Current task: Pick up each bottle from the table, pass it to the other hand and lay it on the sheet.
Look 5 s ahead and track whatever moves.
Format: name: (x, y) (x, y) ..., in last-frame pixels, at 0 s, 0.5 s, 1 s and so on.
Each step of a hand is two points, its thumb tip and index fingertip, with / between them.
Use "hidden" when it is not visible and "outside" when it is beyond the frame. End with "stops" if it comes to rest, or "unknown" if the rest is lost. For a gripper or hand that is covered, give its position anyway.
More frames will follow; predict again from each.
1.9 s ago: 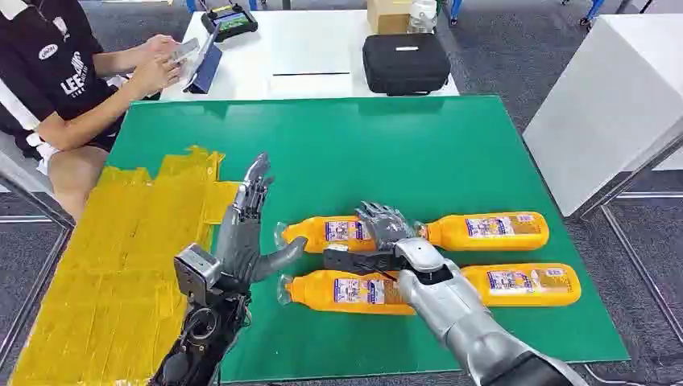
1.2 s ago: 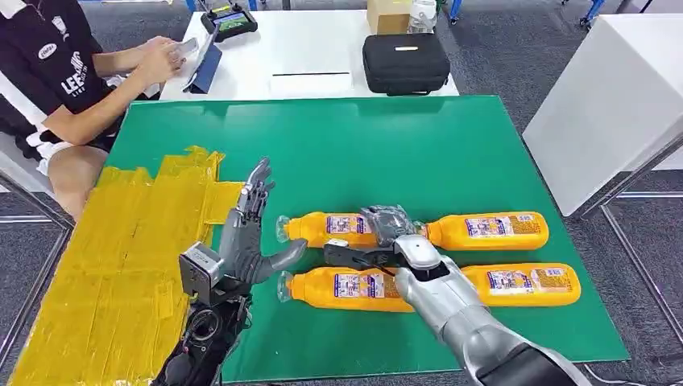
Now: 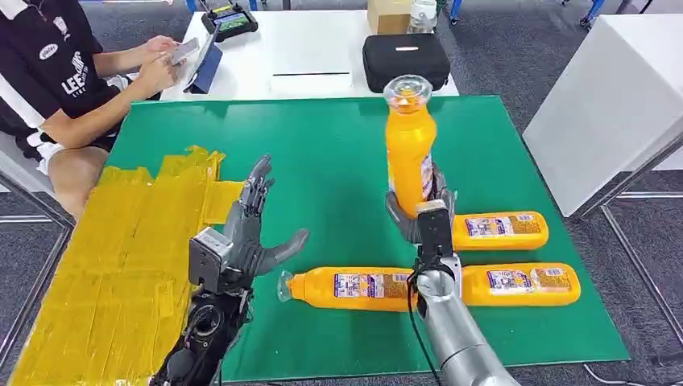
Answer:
orange juice bottle: (410, 151) (382, 163) (319, 193) (305, 205) (304, 210) (296, 212) (288, 213) (278, 212) (257, 206) (226, 211) (194, 215)
left robot hand: (307, 231)/(268, 156) (307, 228)/(268, 151) (313, 233)/(270, 160) (320, 235)/(283, 166) (324, 232)/(300, 161) (327, 233)/(314, 179) (323, 235)/(312, 192) (315, 231)/(302, 190) (291, 215)/(276, 183) (245, 220)/(240, 188) (198, 225)/(203, 192)
right robot hand: (388, 195)/(433, 165) (364, 206)/(407, 172) (326, 239)/(346, 187) (318, 253)/(330, 195) (315, 257)/(326, 199) (310, 261)/(322, 202) (304, 263)/(317, 202) (301, 262)/(318, 197) (306, 255)/(335, 179) (321, 260)/(352, 182) (335, 265)/(369, 184)

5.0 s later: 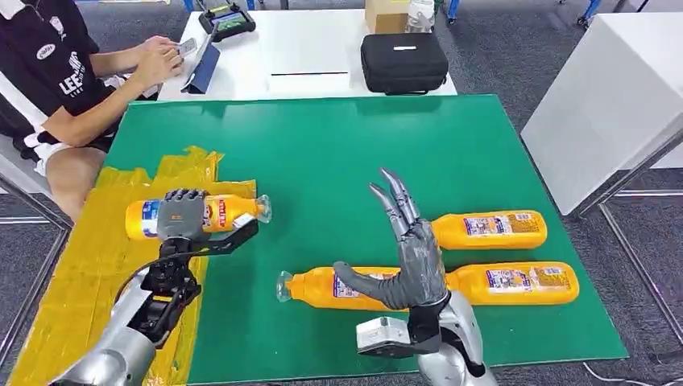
orange juice bottle: (194, 215) (165, 221) (177, 214) (193, 219) (196, 221) (181, 185) (155, 115) (145, 83) (171, 88) (181, 90) (181, 90)
orange juice bottle: (356, 289) (356, 289) (358, 288) (359, 288) (359, 286) (356, 280) (350, 256) (375, 212) (376, 210) (338, 218) (310, 229)
smartphone: (180, 50) (182, 51) (186, 53) (187, 53) (182, 55) (180, 58) (179, 56) (178, 54) (178, 52) (172, 54) (164, 59)
left robot hand: (198, 225)/(203, 192) (171, 227)/(173, 196) (187, 220)/(183, 186) (249, 224)/(232, 187) (276, 236)/(257, 179) (284, 242)/(267, 180) (290, 247)/(271, 183) (287, 241)/(267, 178) (295, 240)/(279, 173) (309, 245)/(299, 169) (318, 250)/(310, 168)
right robot hand: (335, 265)/(369, 184) (343, 262)/(380, 182) (351, 269)/(379, 195) (359, 286)/(373, 215) (367, 304)/(365, 247) (370, 302)/(361, 254) (372, 290)/(367, 238) (376, 253)/(403, 204) (374, 251)/(404, 203) (344, 260)/(365, 206) (320, 271)/(331, 213)
human hand on the left: (173, 48)/(181, 55) (174, 46)/(182, 53) (177, 47)/(185, 54) (177, 49)/(185, 57) (150, 167)/(174, 149) (140, 162)/(160, 175) (128, 103)/(159, 127) (132, 92)/(167, 104) (129, 85)/(156, 94) (141, 64)/(157, 73) (147, 57)/(161, 68)
human hand on the right: (171, 42)/(179, 45) (172, 42)/(180, 46) (175, 42)/(183, 47) (176, 44)/(184, 48) (176, 45)/(185, 48) (175, 49)/(182, 50) (172, 48)/(181, 49) (169, 46)/(179, 47) (167, 46)/(177, 47) (157, 46)/(167, 48) (149, 49)/(160, 52)

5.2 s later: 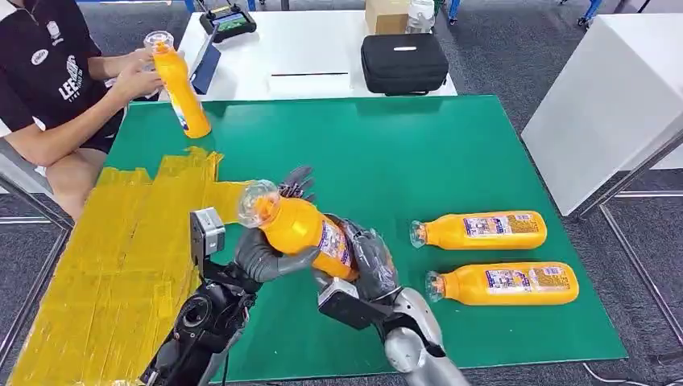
orange juice bottle: (308, 232) (301, 232) (300, 232) (269, 211) (190, 210) (175, 215) (176, 231) (197, 201) (204, 192) (206, 188) (208, 184)
left robot hand: (318, 251)/(311, 167) (313, 246)/(316, 195) (312, 246)/(308, 193) (301, 224)/(281, 178) (232, 213)/(227, 170) (217, 221)/(220, 186) (217, 235)/(217, 197) (228, 242)/(224, 187) (234, 239)/(213, 180) (239, 233)/(197, 173) (243, 227)/(181, 165)
right robot hand: (317, 275)/(327, 215) (307, 273)/(317, 212) (304, 273)/(316, 212) (307, 271)/(328, 195) (318, 260)/(345, 183) (319, 256)/(350, 180) (315, 257)/(343, 180) (318, 256)/(349, 180) (375, 252)/(393, 181) (444, 248)/(447, 181) (513, 243)/(502, 181)
human hand on the left: (145, 61)/(162, 72) (144, 63)/(163, 76) (144, 62)/(163, 77) (144, 63)/(163, 77) (137, 66)/(163, 77) (139, 66)/(163, 77) (132, 68)/(163, 77) (138, 67)/(163, 77) (141, 67)/(164, 77) (144, 67)/(164, 77) (147, 67)/(164, 78)

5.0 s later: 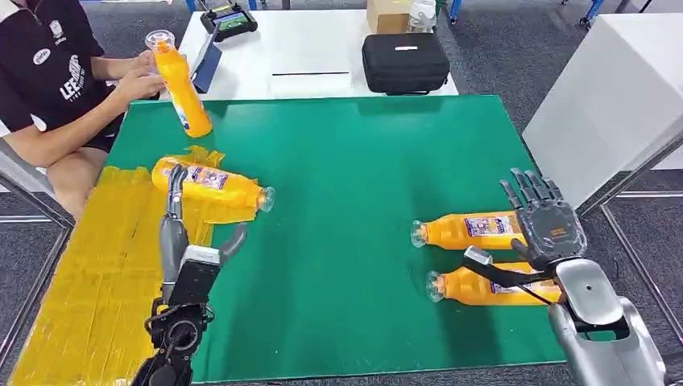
orange juice bottle: (483, 230) (483, 230) (483, 230) (483, 230) (483, 228) (483, 228) (482, 228) (480, 229) (478, 231) (471, 228) (457, 206)
left robot hand: (243, 227)/(181, 165) (252, 225)/(201, 168) (252, 223)/(199, 166) (253, 224)/(200, 168) (252, 227)/(200, 175) (253, 229)/(202, 178) (255, 229)/(206, 180) (257, 230)/(210, 182) stops
right robot hand: (513, 243)/(502, 181) (526, 247)/(517, 185) (503, 253)/(498, 193) (494, 252)/(490, 192) (497, 244)/(493, 186) (503, 243)/(498, 191) (511, 245)/(505, 199) (518, 247)/(512, 206) (518, 249)/(511, 209) (512, 248)/(505, 208) (502, 237)/(497, 194)

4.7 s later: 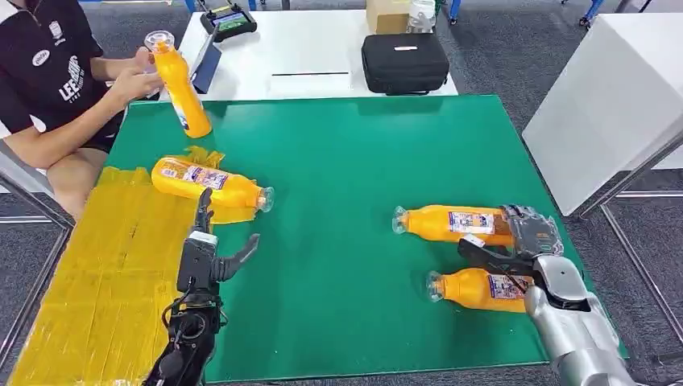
orange juice bottle: (466, 226) (450, 193) (412, 186) (369, 185) (326, 184) (306, 195) (293, 209) (284, 217) (282, 216) (251, 204) (212, 190)
left robot hand: (257, 235)/(209, 189) (256, 233)/(207, 186) (273, 236)/(230, 185) (293, 241)/(258, 184) (314, 246)/(286, 184) (317, 244)/(291, 180) (316, 239)/(291, 175) (314, 236)/(293, 178) (311, 234)/(300, 190) (277, 221)/(271, 181) (234, 205)/(234, 166)
right robot hand: (508, 247)/(502, 207) (498, 230)/(494, 186) (451, 229)/(453, 183) (394, 232)/(404, 185) (338, 235)/(355, 187) (322, 246)/(336, 197) (317, 258)/(326, 208) (314, 265)/(319, 214) (314, 265)/(319, 214) (325, 258)/(341, 197) (340, 249)/(368, 176)

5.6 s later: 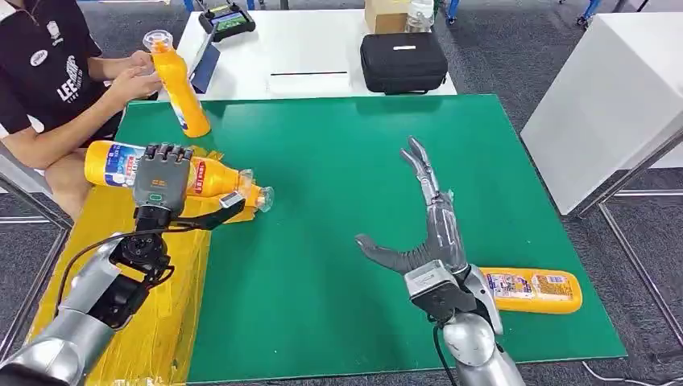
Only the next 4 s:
orange juice bottle: (209, 184) (209, 184) (209, 184) (209, 183) (209, 160) (222, 125) (242, 93) stops
orange juice bottle: (165, 173) (180, 190) (195, 207) (209, 224) (210, 225) (210, 225) (201, 224) (172, 190) (134, 110)
smartphone: (158, 64) (158, 64) (158, 64) (158, 64) (171, 43) (179, 31) stops
left robot hand: (184, 187)/(189, 149) (208, 198)/(217, 160) (232, 209)/(244, 171) (256, 221)/(272, 181) (240, 227)/(229, 147) (222, 238)/(193, 130) (208, 252)/(175, 135) (209, 255)/(177, 136) (218, 255)/(188, 139)
right robot hand: (357, 238)/(401, 150) (361, 236)/(406, 150) (365, 234)/(410, 149) (368, 231)/(414, 148) (384, 256)/(396, 175) (423, 282)/(412, 207) (483, 309)/(464, 245) (510, 321)/(493, 266) (525, 317)/(523, 265)
human hand on the left: (146, 67)/(162, 76) (147, 65)/(161, 74) (148, 64)/(160, 72) (149, 62)/(159, 70) (172, 106)/(189, 122) (213, 124)/(231, 138) (216, 143)/(228, 154) (153, 172)/(167, 188) (136, 124)/(157, 136)
human hand on the right: (142, 51)/(156, 57) (141, 49)/(155, 56) (140, 48)/(154, 55) (139, 46)/(154, 54) (157, 31)/(170, 34) (169, 22)/(180, 22) (169, 23)/(180, 22) (167, 25)/(178, 24) (162, 28)/(175, 28)

